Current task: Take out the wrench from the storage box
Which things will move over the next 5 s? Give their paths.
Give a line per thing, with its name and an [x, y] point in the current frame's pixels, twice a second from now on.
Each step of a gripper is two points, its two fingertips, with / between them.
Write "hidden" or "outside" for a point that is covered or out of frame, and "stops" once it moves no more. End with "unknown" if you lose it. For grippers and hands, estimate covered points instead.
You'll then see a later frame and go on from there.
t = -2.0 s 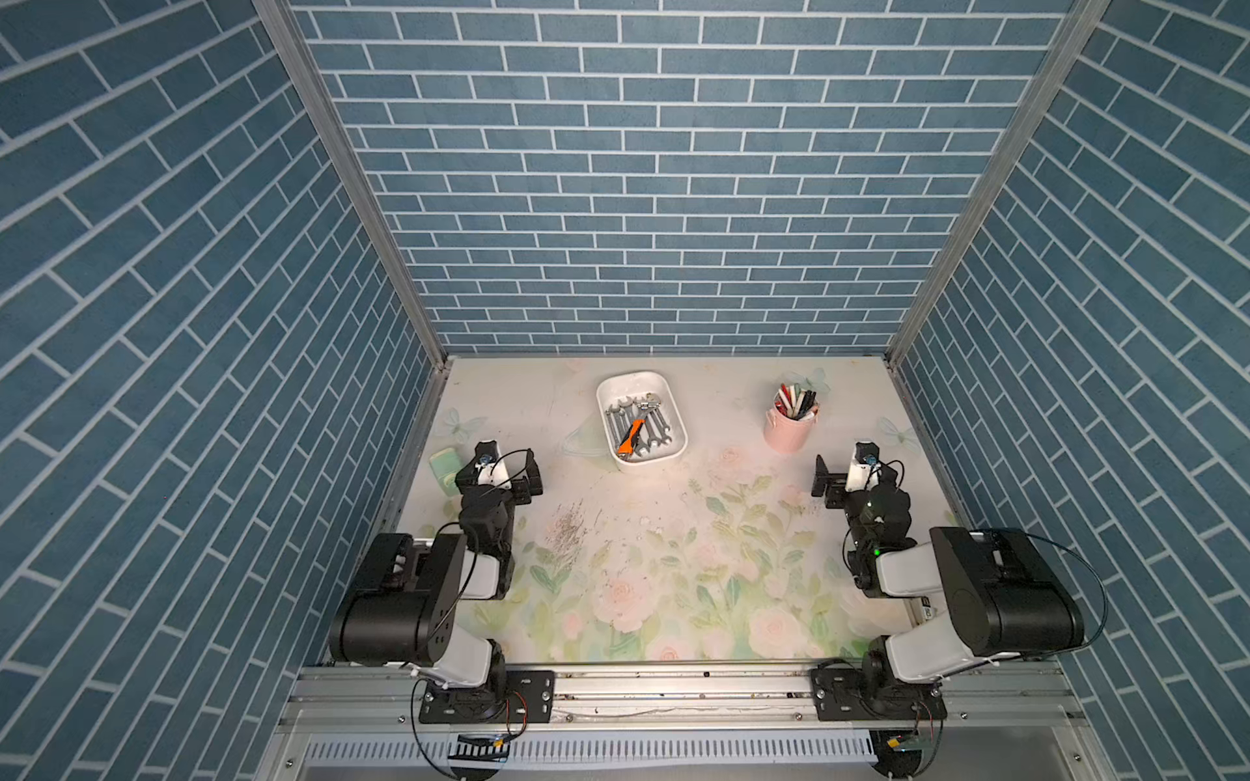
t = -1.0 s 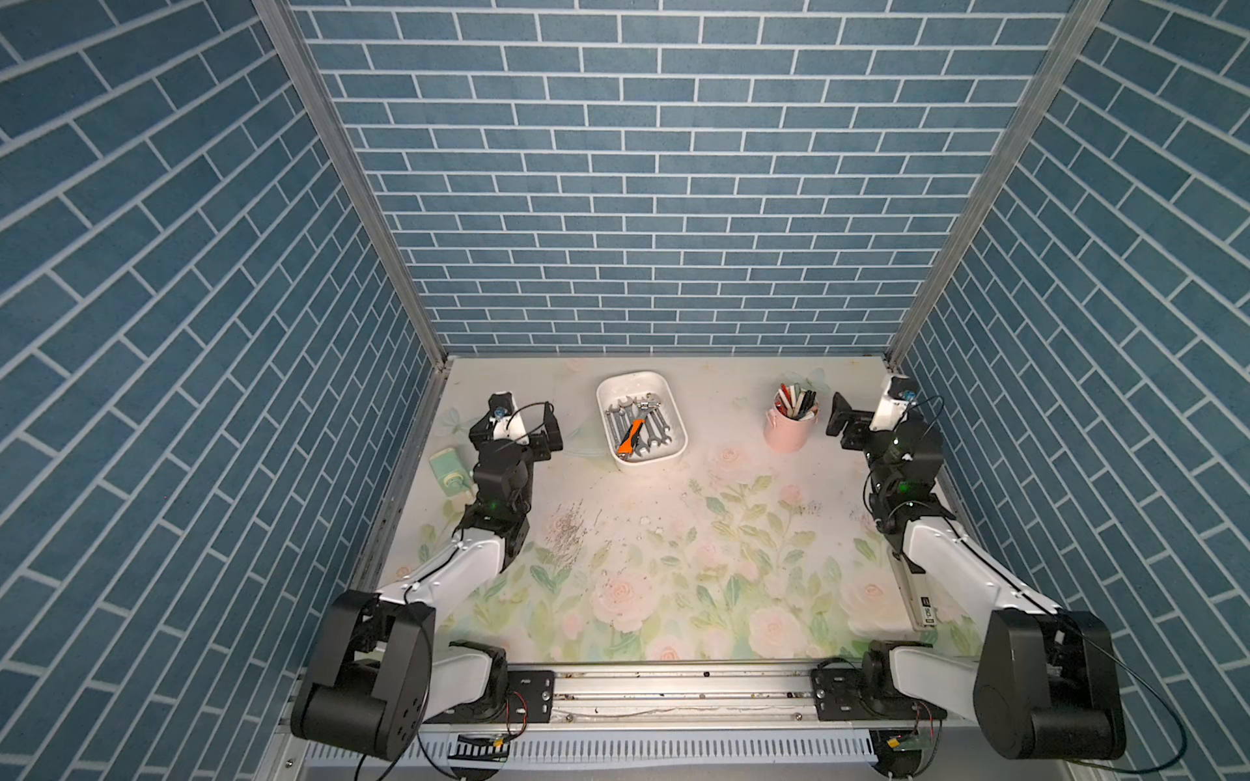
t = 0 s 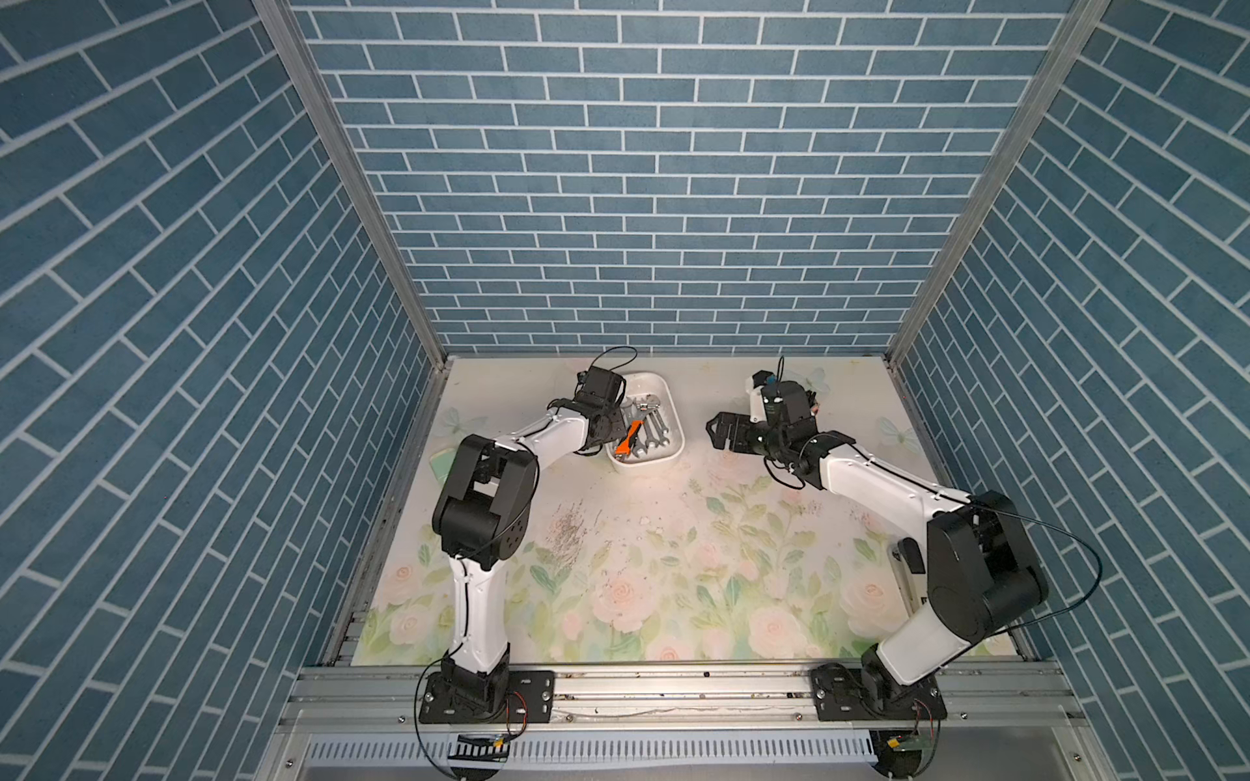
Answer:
white storage box: [641, 418] [656, 455] [676, 490] stops
orange-handled adjustable wrench: [633, 432] [646, 465] [666, 500] [666, 500] [666, 502] [668, 502] [657, 495] [612, 479] [599, 492] stops
long silver wrench: [648, 424] [662, 461] [682, 494] stops
large silver wrench: [635, 424] [648, 461] [666, 494] stops
small silver wrench: [625, 422] [639, 459] [656, 492] [656, 492] hidden hidden hidden [656, 492] stops
medium silver wrench: [658, 424] [672, 459] [693, 494] stops
thin silver wrench: [660, 414] [676, 449] [695, 480] stops
robot's left gripper: [604, 430]/[608, 429] [616, 466]/[620, 465] [626, 499]/[647, 497] [660, 464]/[691, 474] [658, 497]/[683, 510] [665, 497]/[676, 502] [662, 480]/[675, 484] [598, 458]/[612, 458] [586, 496]/[599, 495] [584, 499]/[606, 498] [566, 465]/[597, 460]
robot's right gripper: [706, 426]/[745, 431] [701, 439]/[735, 446] [699, 489]/[725, 495] [718, 476]/[747, 483] [758, 485]/[788, 496] [757, 488]/[787, 499] [756, 491]/[786, 502] [751, 489]/[783, 498] [729, 486]/[761, 492] [700, 466]/[726, 469] [668, 478]/[687, 478]

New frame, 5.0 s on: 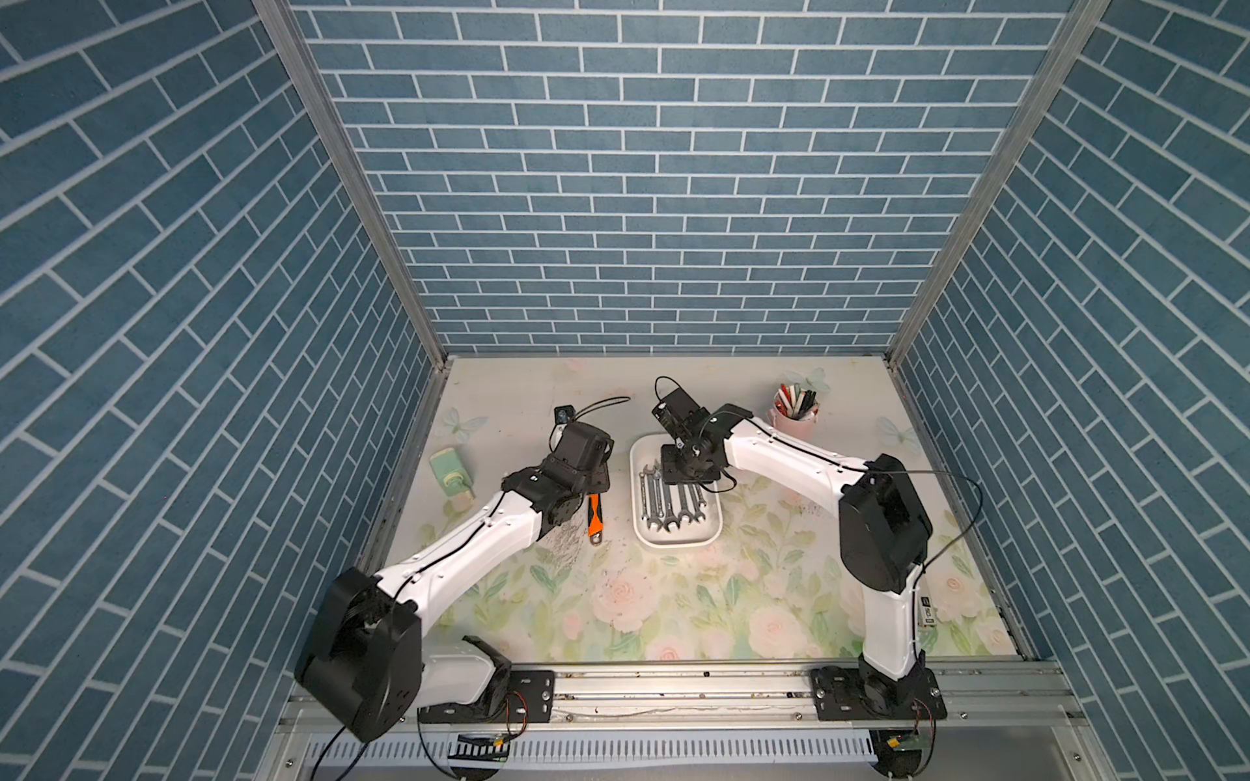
long silver wrench: [682, 494] [682, 494] [682, 492] [682, 490] [684, 488] [697, 447] [737, 471] [745, 498] stops
robot's left gripper: [568, 466]/[598, 462] [556, 469]/[587, 464] [555, 472]/[587, 467] [554, 473]/[586, 468] [551, 473]/[584, 469] [548, 474]/[581, 470] [550, 471]/[583, 467] [556, 471]/[589, 466] [573, 465]/[608, 460] [620, 451]/[656, 449] [661, 460]/[690, 461]
robot's right gripper: [668, 476]/[688, 476] [673, 496]/[685, 495] [675, 488]/[687, 488] [678, 489]/[683, 489] [679, 487]/[684, 487] [692, 445]/[698, 445] [746, 474]/[752, 473] [740, 499]/[745, 499] [733, 498]/[748, 498] [741, 464]/[769, 466] [755, 474]/[786, 477]

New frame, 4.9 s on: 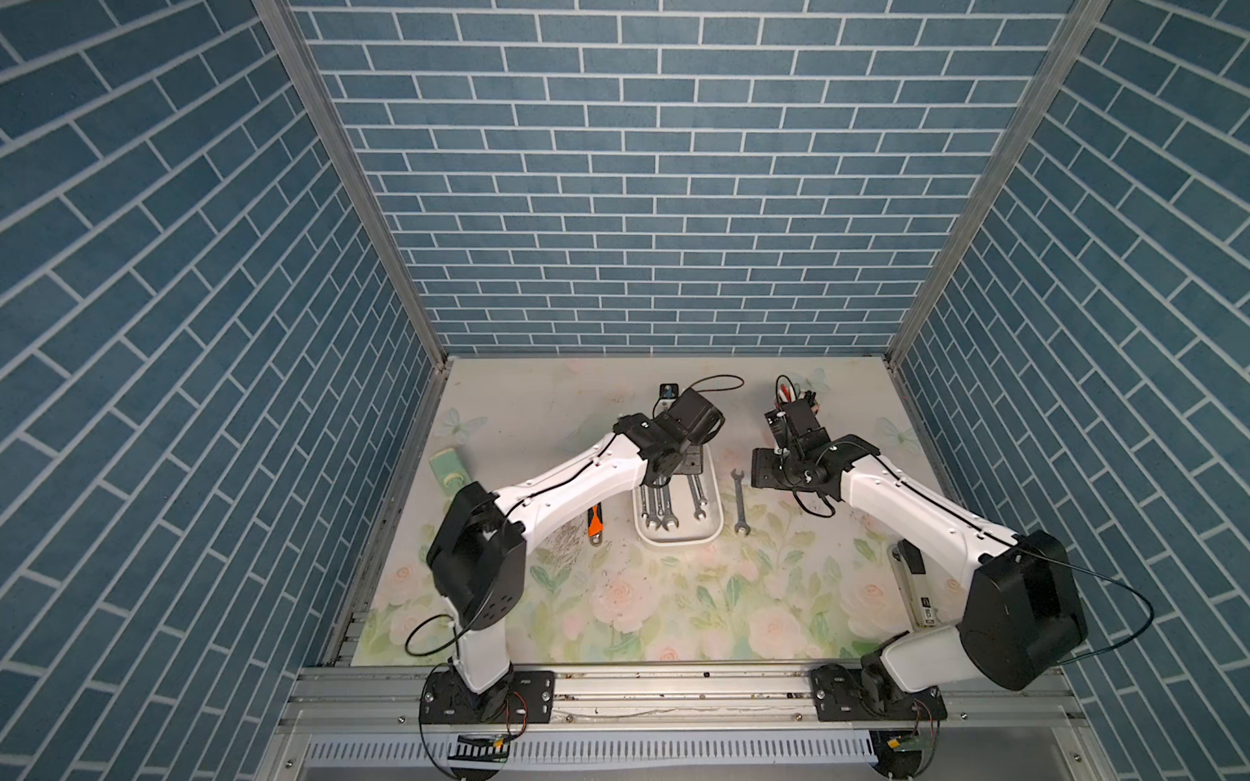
large silver wrench: [666, 494] [666, 494] [666, 494] [667, 493] [670, 492] [671, 485] [658, 461] [602, 459] [581, 484] [570, 500] [568, 504]
robot's left gripper: [658, 453]/[690, 453] [659, 472]/[679, 474] [659, 486]/[671, 487] [663, 490]/[676, 492] [667, 492]/[675, 493] [669, 486]/[677, 487] [655, 459]/[662, 459] [598, 458]/[606, 457] [570, 489]/[578, 488] [566, 498]/[574, 498] [559, 501]/[579, 500]

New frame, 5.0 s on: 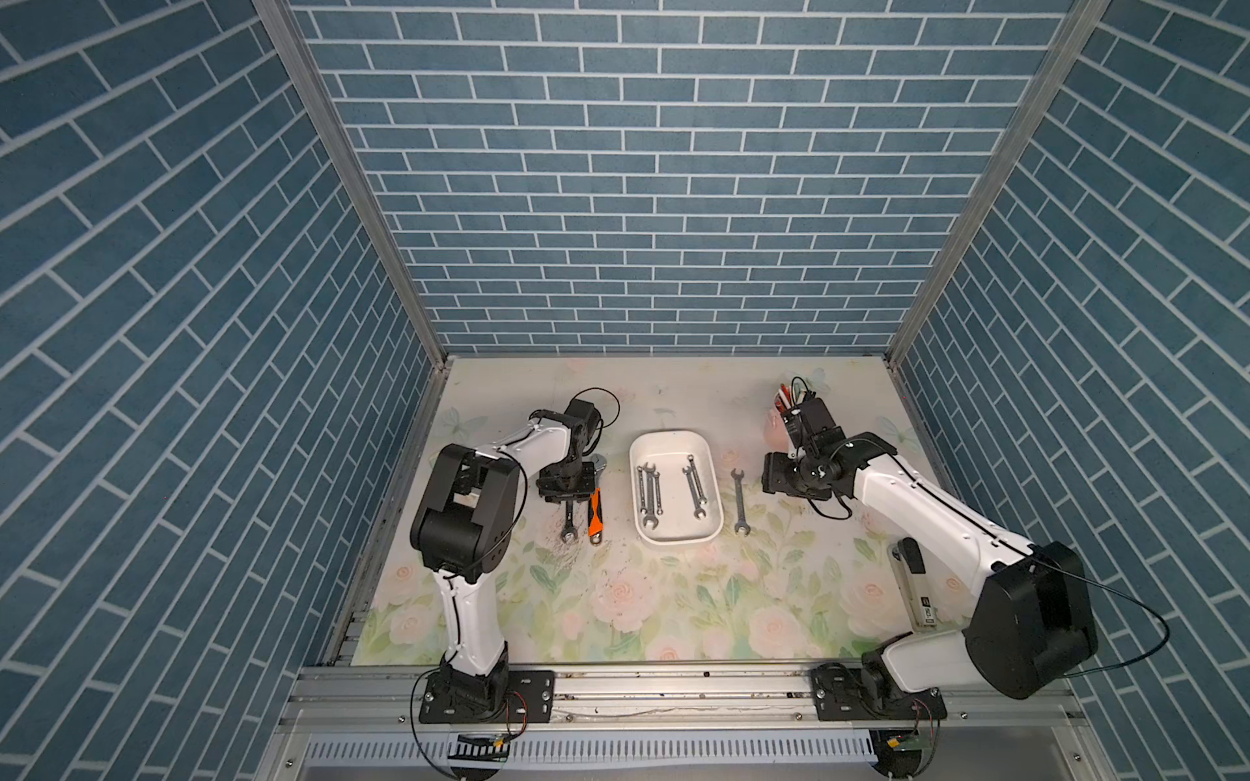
robot's left gripper: [560, 501]/[579, 500] [547, 470]/[584, 466] [542, 435]/[593, 428] [514, 432]/[568, 424] [510, 431]/[564, 423] [517, 440]/[570, 432] stops
robot's right gripper: [762, 480]/[795, 485] [736, 451]/[770, 454] [703, 444]/[737, 446] [671, 459]/[703, 457] [663, 484]/[694, 481] [652, 487]/[677, 485] [653, 489]/[670, 488] [655, 491]/[666, 490] [652, 495]/[666, 493] [656, 496]/[659, 495] [664, 492]/[668, 492]

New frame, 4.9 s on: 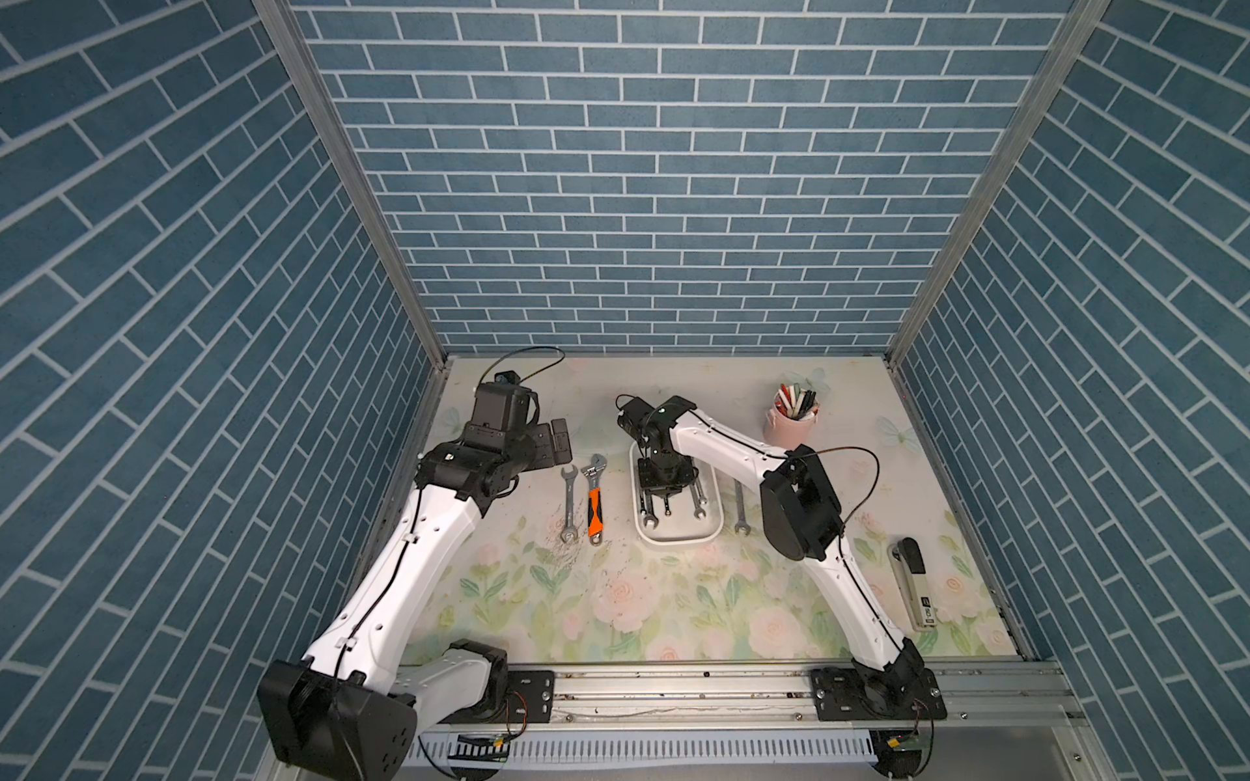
small silver wrench: [666, 492] [683, 476] [713, 470] [752, 485] [764, 502] stops
robot's left gripper: [511, 445]/[565, 436] [509, 441]/[563, 432] [509, 440]/[563, 431] [521, 448]/[572, 438] [563, 446]/[613, 438] [584, 439]/[636, 435] [593, 439]/[646, 433] [633, 453]/[671, 451] [665, 484]/[689, 484] stops
robot's right gripper: [663, 494]/[667, 494] [677, 471]/[681, 471] [710, 456]/[714, 456] [754, 491]/[758, 491] [760, 501]/[764, 501] [754, 503]/[767, 503] [753, 476]/[772, 478] [740, 481]/[760, 482] [745, 484]/[766, 485] [754, 494]/[780, 495] [767, 499]/[793, 502]

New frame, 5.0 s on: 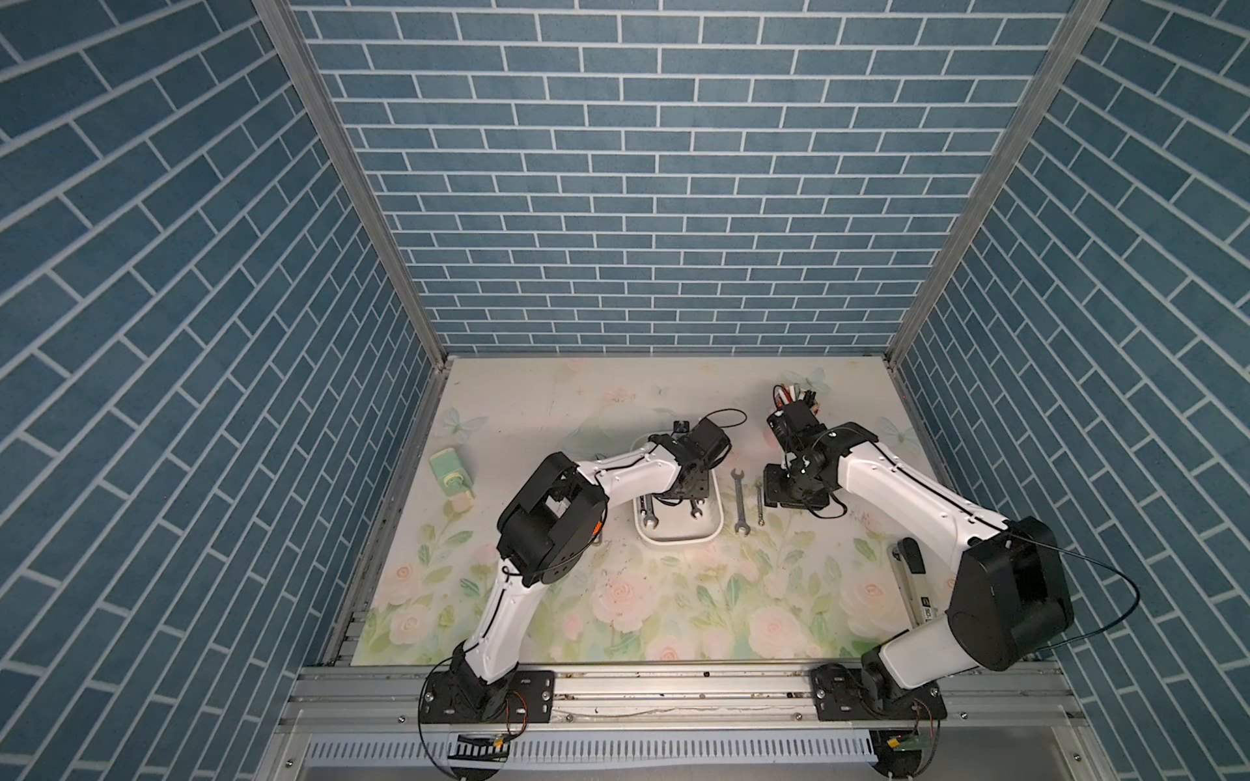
medium silver wrench: [691, 492] [683, 490] [675, 488] [671, 488] [668, 488] [666, 487] [650, 461] [589, 472] [557, 487] [550, 495] [549, 496]
robot's left gripper: [673, 486]/[691, 486] [661, 483]/[675, 483] [668, 488]/[676, 488] [661, 489]/[672, 489] [664, 487]/[670, 487] [664, 486]/[669, 487] [652, 456]/[657, 456] [584, 464]/[589, 463] [551, 487]/[557, 487] [547, 494]/[553, 494] [538, 488]/[568, 486]

